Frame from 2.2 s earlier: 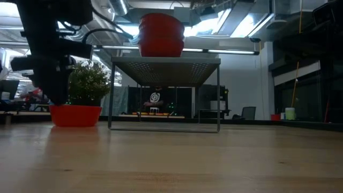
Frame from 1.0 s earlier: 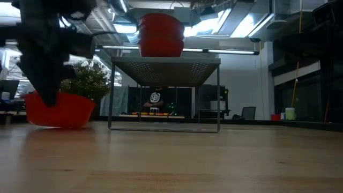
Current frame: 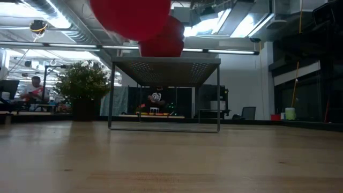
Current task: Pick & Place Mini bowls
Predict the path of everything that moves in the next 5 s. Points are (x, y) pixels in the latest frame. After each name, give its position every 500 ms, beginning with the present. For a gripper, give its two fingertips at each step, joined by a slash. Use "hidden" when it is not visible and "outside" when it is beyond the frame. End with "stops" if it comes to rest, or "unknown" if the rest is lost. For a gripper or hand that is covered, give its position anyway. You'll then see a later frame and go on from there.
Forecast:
red mini bowl: (130, 8) hidden hidden (192, 7) (181, 36) (176, 52) (176, 58) hidden hidden hidden hidden
gray perforated metal rack: (165, 93) (165, 93) (165, 93) (165, 93) (165, 93) (165, 93) (165, 93) (165, 93) (165, 93) (165, 93) (157, 93)
robot's left gripper: outside outside outside outside (181, 35)/(181, 35) (181, 54)/(181, 54) (178, 55)/(179, 55) (186, 40)/(188, 39) (193, 2)/outside (196, 20)/(197, 12) (137, 50)/(137, 45)

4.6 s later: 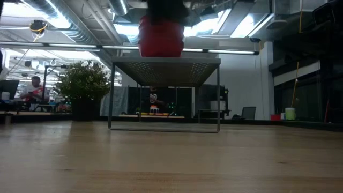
stack of red mini bowls: (161, 36) (154, 37) (149, 42) (144, 43) stops
gray perforated metal rack: (165, 93) (155, 93) (149, 94) stops
robot's left gripper: (186, 25)/(187, 18) (127, 57)/(127, 53) (110, 65)/(111, 61) (108, 71)/(110, 69) (106, 68)/(108, 67) (106, 58)/(108, 57) (104, 49)/(102, 47) (87, 62)/(80, 59) (76, 63)/(66, 60) (93, 56)/(90, 54) (94, 57)/(90, 55)

